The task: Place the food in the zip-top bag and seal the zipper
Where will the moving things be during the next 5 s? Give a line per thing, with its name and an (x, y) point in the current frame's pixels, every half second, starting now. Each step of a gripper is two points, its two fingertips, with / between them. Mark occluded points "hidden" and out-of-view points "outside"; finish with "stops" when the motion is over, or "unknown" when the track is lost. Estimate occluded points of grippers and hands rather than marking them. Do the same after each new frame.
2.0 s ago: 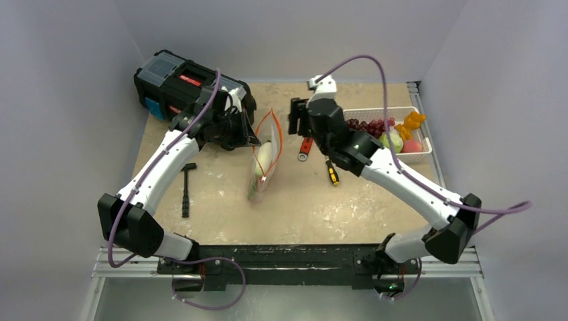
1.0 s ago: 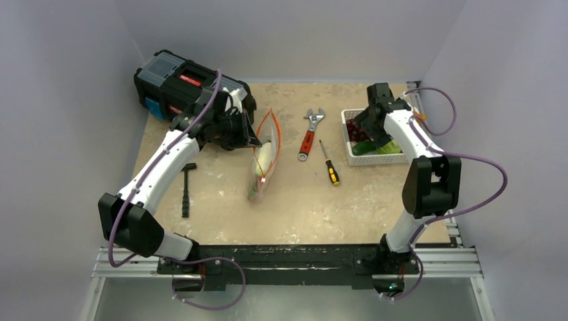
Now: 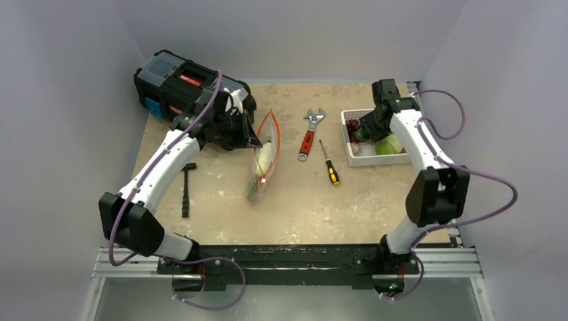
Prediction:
clear zip-top bag: (265, 154) (265, 154) (265, 154) (266, 156) (265, 157) (264, 160) (262, 164) (259, 164) (261, 159) (265, 155) (266, 156)
green cucumber: (370, 130) (330, 122) (296, 131) (276, 145) (269, 147) (267, 153) (262, 164) (259, 170) (263, 174) (267, 179) (267, 179)
robot's right gripper: (365, 129)/(370, 137) (326, 123)/(330, 126) (282, 133)/(286, 134) (271, 140)/(277, 147) (263, 143)/(270, 151) (262, 144)/(270, 149) (258, 157)/(271, 163) (253, 155)/(271, 161) (280, 124)/(301, 125) (359, 100)/(377, 119) (357, 115)/(363, 138)

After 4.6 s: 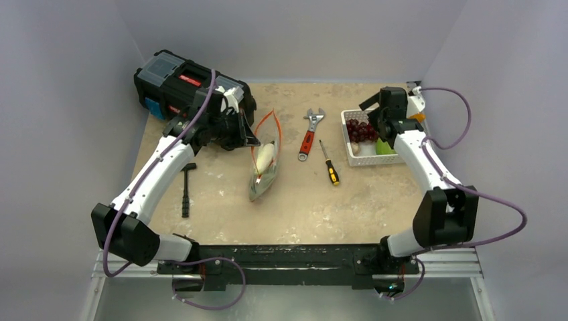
dark purple grape bunch: (364, 129) (363, 129) (362, 128) (361, 127) (367, 119) (372, 100) (365, 126) (363, 134) (362, 136) (361, 133) (362, 114)
robot's right gripper: (365, 106)/(378, 126) (357, 114)/(360, 137) (357, 116)/(356, 132) (357, 125)/(357, 125) (372, 110)/(372, 110) (375, 91)/(375, 91) (364, 129)/(376, 139) (370, 116)/(382, 129) (364, 123)/(375, 135) (366, 128)/(367, 128) (376, 106)/(376, 106)

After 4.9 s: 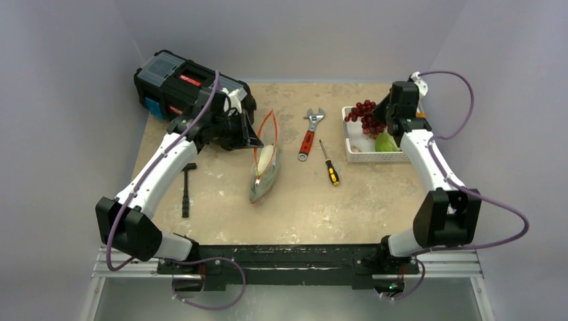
dark purple grape bunch: (365, 114) (338, 110) (305, 109) (262, 128) (267, 135) (273, 144) (273, 153) (270, 156) (270, 156) stops
robot's right gripper: (376, 108)/(377, 108) (360, 101)/(360, 101) (314, 95)/(314, 95) (266, 111)/(266, 111) (267, 121)/(267, 121) (270, 133)/(270, 133) (278, 141)/(278, 141) (260, 138)/(260, 138) (270, 146)/(270, 146) (267, 138)/(267, 138) (261, 144)/(265, 143)

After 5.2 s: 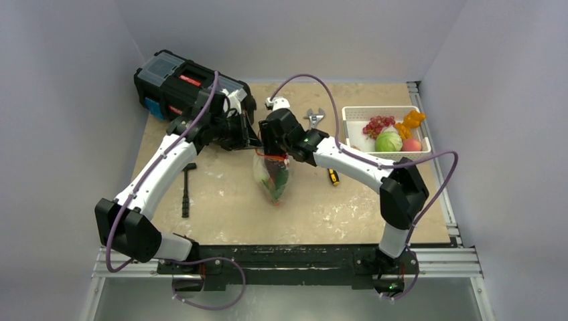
small red grape bunch: (379, 126) (379, 126) (379, 126) (379, 126) (379, 126) (375, 129) (367, 129) (361, 113) (321, 115) (291, 129) (283, 144)
robot's right gripper: (263, 143)/(273, 141) (280, 123)/(296, 120) (353, 110)/(375, 122) (356, 108)/(373, 119) (361, 115)/(378, 122) (364, 124)/(379, 128) (369, 123)/(369, 123) (363, 108)/(363, 108) (326, 103)/(326, 103) (289, 129)/(289, 129) (287, 140)/(287, 140)

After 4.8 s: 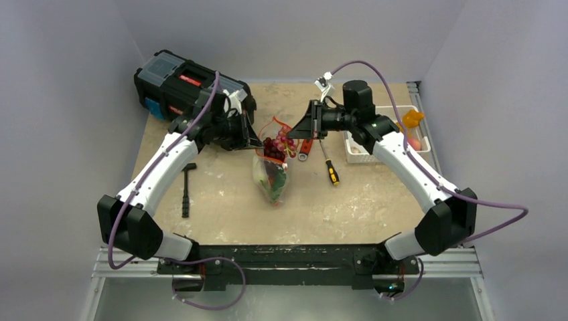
green cucumber: (278, 181) (277, 183) (276, 184) (278, 181) (268, 185) (266, 185) (269, 186) (265, 187) (264, 187) (270, 185) (286, 181)
small red grape bunch: (285, 141) (278, 150) (273, 157) (272, 155) (267, 166) (266, 164) (269, 165) (267, 169) (267, 170) (269, 170) (273, 172)
robot's left gripper: (263, 146)/(263, 146) (263, 146)/(263, 146) (263, 146)/(263, 146) (264, 145)/(264, 145) (264, 146)/(264, 146) (263, 144)/(263, 144) (264, 145)/(264, 145) (264, 145)/(264, 145) (264, 145)/(264, 145) (263, 146)/(263, 146) (250, 142)/(250, 142)
robot's right gripper: (289, 135)/(289, 135) (282, 149)/(282, 149) (272, 150)/(272, 150) (271, 143)/(271, 143) (265, 165)/(265, 164) (267, 146)/(267, 146) (263, 157)/(263, 157) (265, 158)/(278, 156) (295, 156)/(313, 160) (286, 164)/(286, 164) (283, 139)/(283, 139)

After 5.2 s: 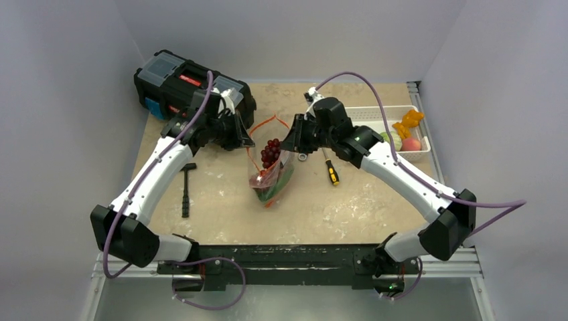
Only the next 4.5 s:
knobbly orange food piece: (409, 122) (409, 122) (409, 122) (409, 122) (409, 122) (409, 123) (407, 125) (406, 123) (397, 115) (374, 104)
robot's right gripper: (282, 146)/(283, 146) (307, 105)/(328, 108) (362, 101)/(383, 114) (370, 121)/(387, 134) (405, 112)/(419, 130) (400, 120)/(414, 134) (396, 116)/(410, 128) (400, 119)/(406, 124) (407, 110)/(408, 111) (373, 105)/(375, 106)

